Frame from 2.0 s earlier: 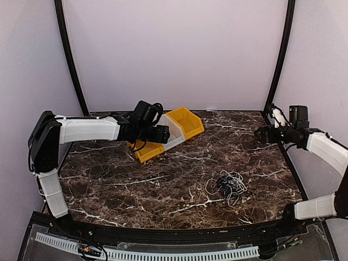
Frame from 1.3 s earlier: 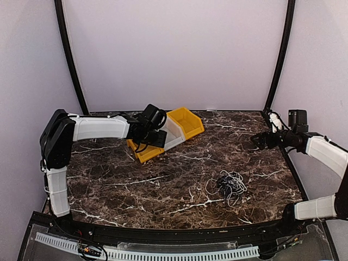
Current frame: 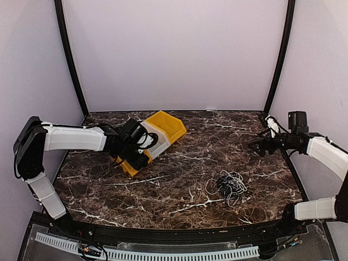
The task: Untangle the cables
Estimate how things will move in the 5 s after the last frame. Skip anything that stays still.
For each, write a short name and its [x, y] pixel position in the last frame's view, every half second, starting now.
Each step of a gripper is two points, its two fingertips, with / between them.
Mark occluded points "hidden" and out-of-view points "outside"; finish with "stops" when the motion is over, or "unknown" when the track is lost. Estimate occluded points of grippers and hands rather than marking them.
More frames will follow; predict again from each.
yellow bin: [130, 156] [130, 156] [130, 156] [135, 152] [147, 147] [151, 145] stops
white bin: [150, 140] [150, 140] [150, 140] [154, 138] [171, 141] [177, 141] stops
yellow bin: [166, 127] [166, 127] [166, 127] [173, 126] [195, 135] [202, 137] stops
short white cable: [224, 186] [224, 186] [224, 186] [224, 186] [224, 186] [219, 188] [214, 191] [213, 192] [212, 192] [206, 186] [187, 167]
long white cable: [233, 187] [233, 187] [233, 187] [233, 187] [231, 187] [227, 188] [224, 190] [223, 191] [222, 191] [223, 188] [224, 181]
long white cable: [233, 188] [233, 188] [233, 188] [233, 188] [231, 189] [228, 190] [225, 193] [224, 193] [223, 193] [224, 190] [224, 182]
black cable bundle: [229, 185] [229, 185] [229, 185] [229, 185] [228, 185] [223, 187] [220, 189] [219, 189] [218, 189] [219, 185] [219, 178]
robot's left gripper: [139, 158]/[146, 165] [113, 131]/[133, 132] [107, 155]/[124, 151] [118, 154]/[128, 152] [133, 145]/[141, 145] [129, 126]/[143, 128] [153, 162]/[163, 165] [187, 181]/[193, 184] [194, 195]/[198, 196] [198, 195]/[198, 195] [161, 155]/[161, 155]
robot's right gripper: [249, 145]/[259, 135] [243, 169]/[247, 151] [235, 183]/[237, 165] [237, 187]/[239, 168] [236, 191]/[237, 173] [217, 182]/[217, 179] [227, 189]/[226, 179] [228, 190]/[225, 169] [223, 199]/[220, 181] [222, 193]/[221, 184] [232, 180]/[233, 174]

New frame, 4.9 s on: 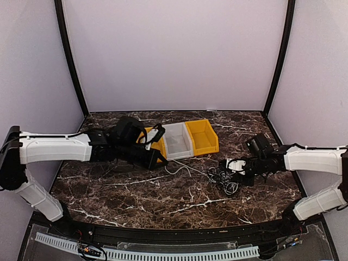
short white cable: [190, 170] [164, 143] [166, 148] [163, 142] [126, 87] [141, 101] [142, 113] [148, 135] [151, 144] stops
long white cable: [226, 181] [204, 177] [203, 177] [203, 178] [212, 179] [219, 178] [220, 175] stops
long white cable: [227, 182] [205, 178] [203, 178] [203, 179] [212, 180] [219, 179] stops
black cable bundle: [222, 178] [200, 175] [200, 175] [200, 176] [209, 176] [215, 176] stops
robot's left gripper: [167, 164]/[167, 164] [142, 124]/[142, 124] [146, 132]/[147, 132] [142, 128]/[142, 129] [108, 66]/[109, 66] [129, 83]/[130, 83] [138, 97]/[138, 97] [138, 116]/[139, 116] [144, 133]/[144, 133] [141, 138]/[152, 139] [153, 121]/[165, 125]
robot's right gripper: [231, 181]/[232, 175] [236, 183]/[237, 173] [206, 173]/[204, 155] [191, 184]/[189, 170] [203, 180]/[204, 171] [213, 165]/[215, 145] [231, 156]/[239, 141] [231, 154]/[239, 139] [230, 156]/[238, 141] [230, 159]/[237, 144] [230, 152]/[233, 145]

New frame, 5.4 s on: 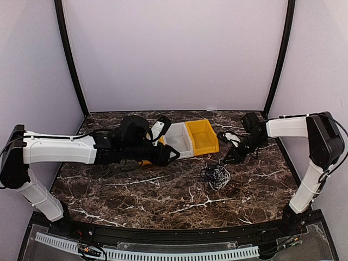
long white cable: [220, 175] [219, 173] [218, 169] [224, 147] [231, 124] [235, 113] [235, 130] [238, 133] [253, 87] [265, 78] [247, 104]
long white cable: [219, 178] [219, 177] [216, 174] [217, 173] [220, 167] [215, 163] [215, 172] [218, 177] [221, 164] [220, 172] [216, 164]
black cable bundle: [214, 176] [213, 176] [210, 176] [213, 180] [217, 182] [212, 186] [209, 187] [210, 188] [214, 186] [219, 186] [219, 186]
robot's left gripper: [169, 151]/[179, 156] [182, 153]/[193, 160] [215, 148]/[222, 154] [219, 166]/[222, 168] [217, 166]/[219, 168] [199, 184]/[201, 185] [186, 162]/[194, 170] [225, 151]/[234, 158] [231, 171]/[233, 173] [219, 184]/[220, 186] [208, 171]/[214, 180]
robot's right gripper: [224, 162]/[226, 159] [223, 156]/[223, 155] [222, 150]/[222, 150] [226, 107]/[226, 106] [250, 55]/[250, 55] [272, 18]/[272, 18] [248, 76]/[248, 76] [255, 76]/[255, 76] [271, 28]/[271, 28] [283, 1]/[283, 1] [260, 66]/[260, 66]

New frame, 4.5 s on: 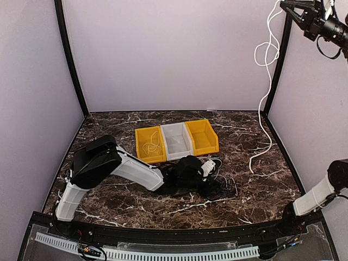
long white cable: [266, 79] [245, 106] [238, 120] [236, 132] [234, 136] [230, 96] [188, 92] [154, 100] [152, 118] [143, 130] [149, 140]
long white cable: [220, 174] [215, 163] [217, 148] [215, 173] [214, 184] [211, 185] [208, 186] stops
robot's left gripper: [217, 184]/[219, 186] [208, 169]/[214, 178] [210, 136]/[220, 146] [194, 174]/[201, 186] [162, 193]/[165, 208] [158, 192]/[161, 206] [157, 197]/[162, 210] [153, 201]/[159, 213] [156, 204]/[162, 217] [158, 205]/[164, 218] [159, 206]/[165, 219]
robot's right gripper: [281, 4]/[281, 3] [259, 70]/[259, 70] [251, 92]/[251, 92] [250, 93]/[250, 93] [246, 95]/[246, 95] [247, 46]/[247, 46] [192, 43]/[192, 43] [161, 53]/[161, 52] [152, 82]/[152, 82] [140, 97]/[140, 97] [155, 119]/[155, 119]

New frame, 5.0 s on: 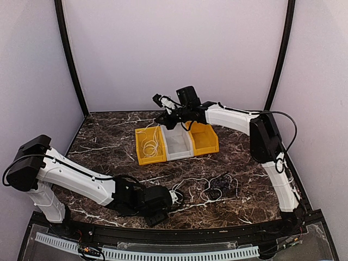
long white cable: [207, 188] [207, 188] [207, 188] [207, 189] [208, 189] [218, 169] [228, 144] [231, 129] stops
robot's left gripper: [159, 206]/[165, 219] [159, 206]/[165, 219] [159, 206]/[165, 218] [161, 204]/[167, 217] [165, 198]/[171, 211] [163, 197]/[169, 210] [162, 190]/[171, 205] [192, 137]/[206, 146] [229, 147]/[234, 150] [224, 158]/[230, 162] [221, 145]/[228, 148]
robot's right gripper: [156, 121]/[156, 121] [148, 135]/[148, 135] [159, 136]/[163, 127] [194, 167]/[190, 154] [191, 181]/[186, 172] [214, 138]/[214, 138] [235, 116]/[235, 116] [239, 92]/[239, 92] stops

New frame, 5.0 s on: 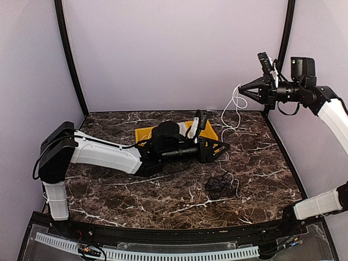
long white cable: [231, 128] [228, 127] [213, 119] [197, 94] [170, 87] [155, 127] [151, 131] [153, 140] [152, 144] stops
black cable bundle: [220, 187] [219, 186] [211, 186] [201, 185] stops
robot's left gripper: [221, 144]/[228, 146] [223, 143]/[224, 143] [201, 72]/[201, 72] [191, 54]/[191, 54] [162, 44]/[163, 44] [146, 97]/[146, 97] [140, 101]/[140, 101] [154, 131]/[154, 131] [154, 145]/[158, 145] [143, 132]/[154, 131] [159, 132]/[170, 133]
robot's right gripper: [239, 90]/[239, 90] [239, 93]/[240, 92] [231, 146]/[231, 134] [210, 168]/[208, 155] [204, 180]/[203, 170] [218, 171]/[218, 161] [221, 168]/[222, 158] [221, 170]/[222, 160] [221, 171]/[222, 161] [221, 171]/[222, 161] [222, 168]/[223, 158]

